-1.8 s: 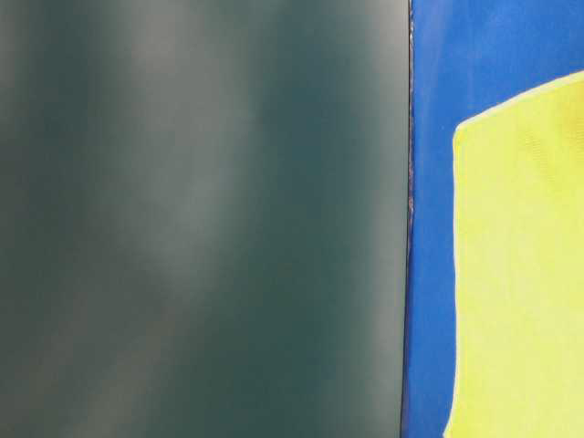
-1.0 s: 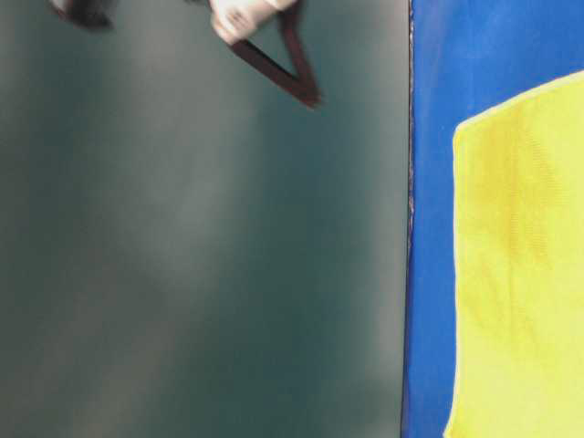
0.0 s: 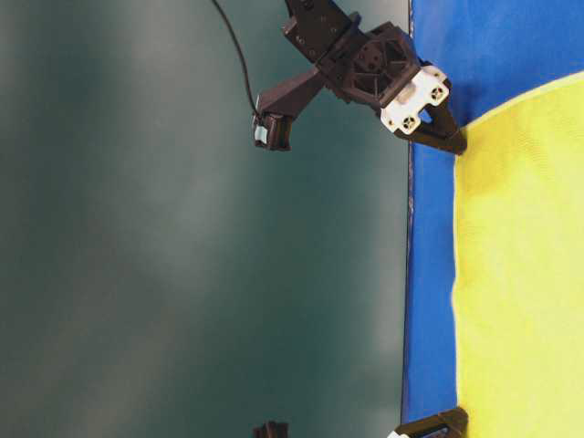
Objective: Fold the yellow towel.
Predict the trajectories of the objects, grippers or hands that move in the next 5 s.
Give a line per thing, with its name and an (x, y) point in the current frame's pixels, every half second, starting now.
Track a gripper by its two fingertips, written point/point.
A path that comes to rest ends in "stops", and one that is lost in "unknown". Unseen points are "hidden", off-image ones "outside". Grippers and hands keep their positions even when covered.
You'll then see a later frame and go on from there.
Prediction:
yellow towel: (524, 266) (520, 266) (516, 266) (519, 265) (547, 259) (550, 255) (550, 255) (551, 257) (551, 259) (551, 259) (521, 248)
right gripper: (461, 152)/(465, 147) (448, 148)/(452, 143) (434, 144)/(439, 139) (435, 134)/(440, 128) (516, 113)/(524, 107) (543, 104)/(552, 95) (516, 108)/(505, 106) (513, 117)/(495, 117) (538, 133)/(530, 128) (534, 136)/(534, 130) (452, 125)/(458, 119)

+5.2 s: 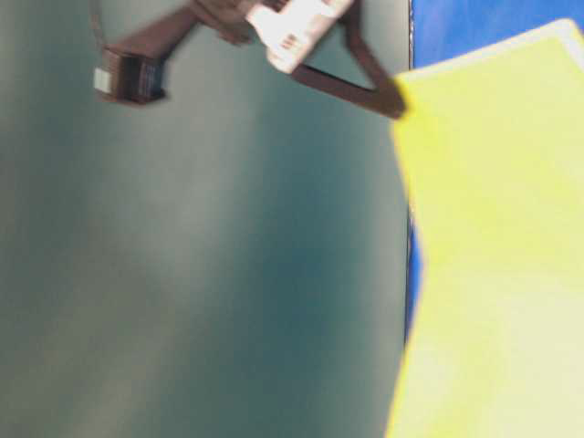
yellow towel: (500, 241) (486, 207) (472, 173) (461, 132) (465, 56) (494, 48) (515, 115) (520, 147) (520, 155) stops
left gripper: outside outside outside (350, 90)/(336, 80) (353, 15)/(341, 13) (474, 0)/(458, 0) (576, 126)/(568, 118) (582, 174)/(582, 162) (502, 245)/(500, 220) (303, 388)/(296, 342) outside
right gripper: (398, 117)/(404, 111) (360, 140)/(366, 134) (322, 162)/(327, 157) (295, 167)/(299, 163) (314, 97)/(318, 92) (344, 109)/(349, 105) (386, 180)/(391, 174) (402, 199)/(402, 193) (372, 177)/(368, 172) (291, 124)/(295, 119) (222, 9)/(228, 6)

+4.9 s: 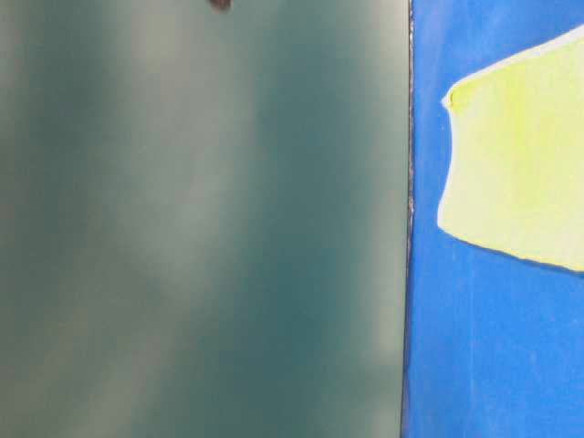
yellow towel: (520, 155) (520, 155) (520, 155) (520, 155) (520, 155) (519, 157) (506, 159) (506, 159) (540, 154) (550, 155) (550, 156)
left gripper: outside outside (317, 316)/(309, 310) (366, 288)/(359, 282) (448, 242)/(442, 236) (458, 234)/(453, 229) (423, 232)/(418, 227) (441, 251)/(435, 246) (539, 272)/(531, 265) (582, 291)/(582, 279) (561, 304)/(559, 276)
right gripper: (222, 9)/(228, 6) outside (359, 89)/(364, 84) (393, 98)/(398, 93) (450, 114)/(454, 109) (459, 115)/(464, 110) (422, 116)/(428, 111) (430, 107)/(436, 102) (513, 82)/(522, 74) (576, 80)/(579, 72) (582, 80)/(558, 78)

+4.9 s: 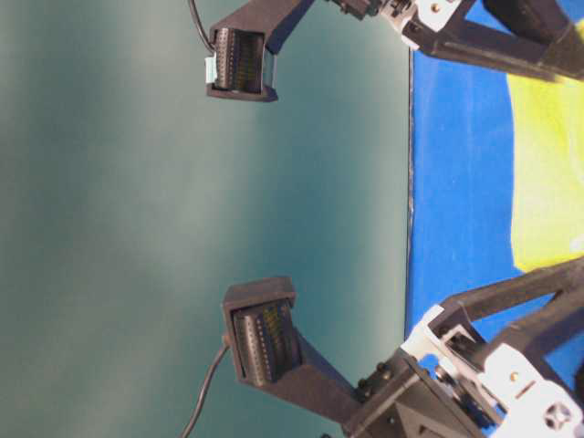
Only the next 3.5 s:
left gripper: (582, 288)/(582, 258) (454, 376)/(443, 357) outside outside outside outside outside outside

